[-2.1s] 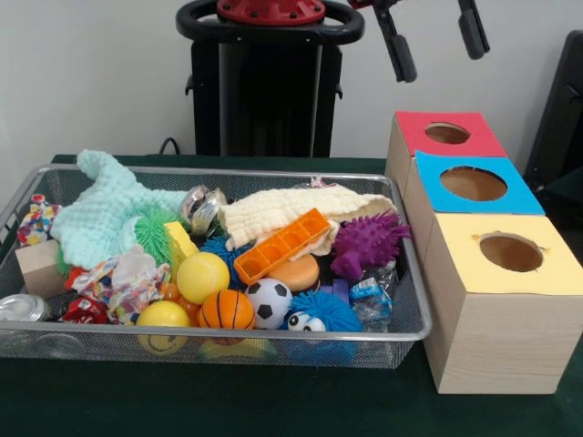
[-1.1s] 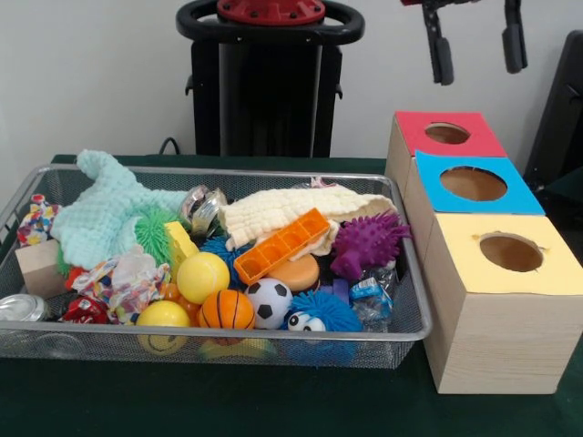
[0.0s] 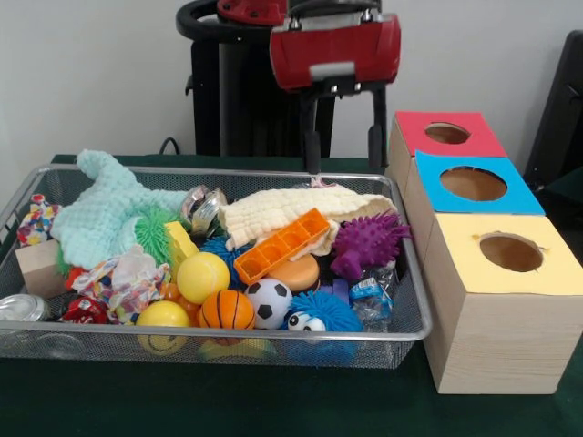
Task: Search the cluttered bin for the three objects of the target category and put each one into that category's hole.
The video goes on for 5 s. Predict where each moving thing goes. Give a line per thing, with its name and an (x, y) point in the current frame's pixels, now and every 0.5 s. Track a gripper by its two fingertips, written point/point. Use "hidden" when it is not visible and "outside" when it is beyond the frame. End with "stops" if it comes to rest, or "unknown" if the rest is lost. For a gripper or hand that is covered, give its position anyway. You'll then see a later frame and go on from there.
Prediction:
gripper: (363, 165)/(313, 167) (332, 208)/(287, 207) (320, 231)/(278, 229) (313, 243)/(271, 240) (311, 245)/(271, 241) (315, 256)/(275, 252) (319, 270)/(281, 266) (321, 283)/(284, 279) (315, 289)/(279, 285) (299, 292)/(264, 287) (291, 306)/(253, 301)

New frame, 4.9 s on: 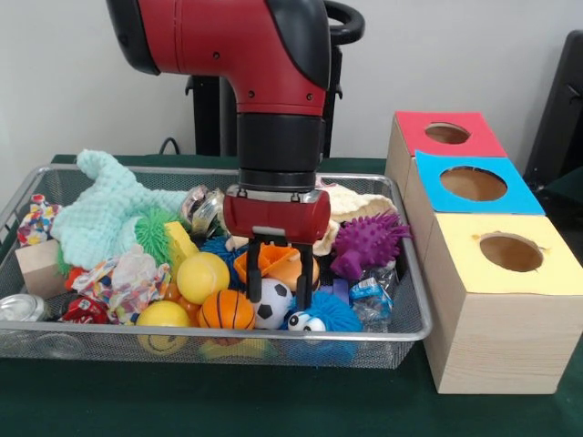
gripper: (292, 304)/(255, 298) (288, 308)/(250, 303) (298, 279)/(259, 275) (350, 251)/(311, 248) (378, 232)/(341, 229) (382, 212)/(347, 209) (407, 184)/(374, 178) (387, 181)/(356, 174) (329, 156)/(300, 144) (307, 137)/(277, 123) (244, 191)/(218, 176)

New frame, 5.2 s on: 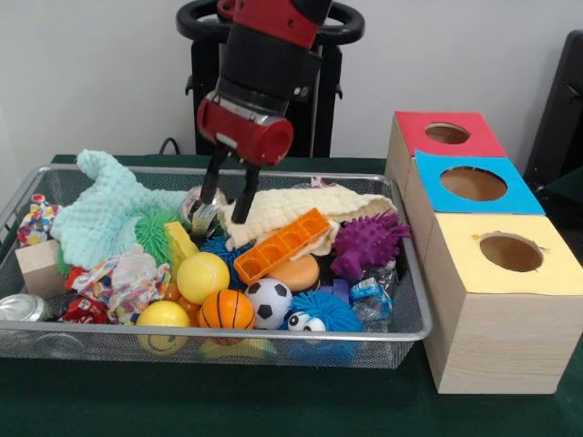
crushed silver can: (203, 211) (203, 211) (203, 211) (203, 211) (203, 211) (205, 211) (213, 209) (223, 204) (225, 206) (239, 196) (234, 195)
gripper: (231, 209)/(205, 194) (217, 253)/(195, 238) (246, 259)/(221, 245) (282, 249)/(255, 236) (256, 215)/(230, 204) (206, 196)/(183, 187) (238, 201)/(215, 194) (248, 197)/(224, 191) (249, 200)/(225, 194) (274, 194)/(247, 189) (271, 185)/(245, 179)

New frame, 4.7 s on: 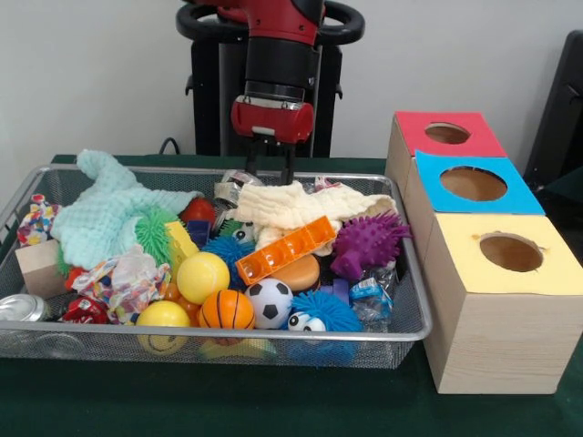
cream knitted cloth: (308, 211) (305, 212) (304, 214) (302, 214) (303, 214) (305, 213) (306, 213) (305, 214) (298, 212) (277, 205) (216, 203)
long orange building block: (285, 250) (285, 250) (285, 250) (285, 250) (285, 250) (285, 250) (285, 250) (283, 254) (283, 261) stops
crushed silver can: (239, 193) (231, 197) (226, 199) (205, 206) stops
gripper: (277, 191)/(251, 185) (268, 182)/(241, 176) (259, 181)/(232, 175) (244, 183)/(219, 177) (265, 198)/(240, 195) (302, 208)/(277, 208) (317, 210)/(292, 211) (313, 215)/(313, 215) (307, 210)/(307, 210) (282, 177)/(282, 177) (215, 177)/(215, 177)

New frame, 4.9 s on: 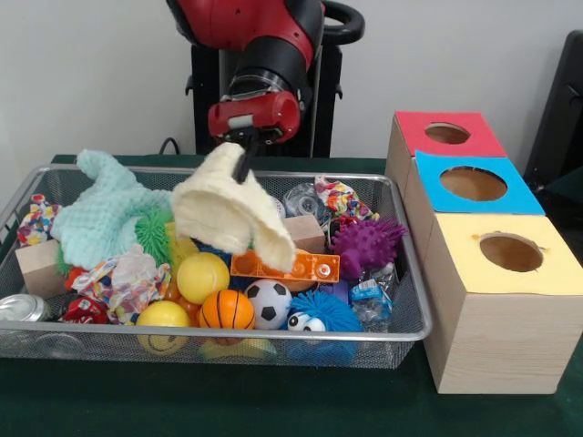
cream knitted cloth: (230, 207) (158, 186) (141, 179) (148, 177) (156, 180) (152, 175) (155, 173) (180, 189) (209, 211) (211, 211) (216, 212)
gripper: (225, 178)/(225, 178) (145, 150)/(145, 150) (141, 144)/(141, 144) (147, 142)/(147, 142) (157, 147)/(157, 147) (169, 144)/(148, 141) (164, 131)/(138, 129) (207, 164)/(179, 163) (257, 213)/(232, 212) (258, 220)/(233, 219) (268, 222)/(242, 222)

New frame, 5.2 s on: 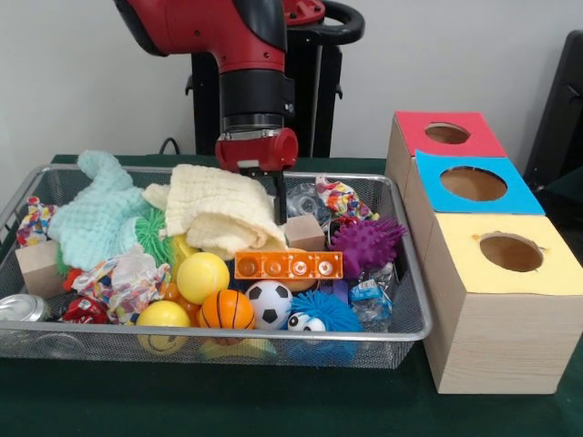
crumpled multicoloured wrapper: (344, 199) (344, 199) (345, 200) (358, 196) (365, 194) stops
gripper: (273, 221)/(247, 221) (299, 206)/(273, 207) (341, 198)/(317, 202) (381, 187)/(361, 194) (402, 182)/(383, 191) (399, 190)/(378, 198) (379, 202)/(379, 202) (346, 206)/(346, 206) (297, 170)/(297, 170) (286, 205)/(286, 205) (264, 248)/(264, 248)

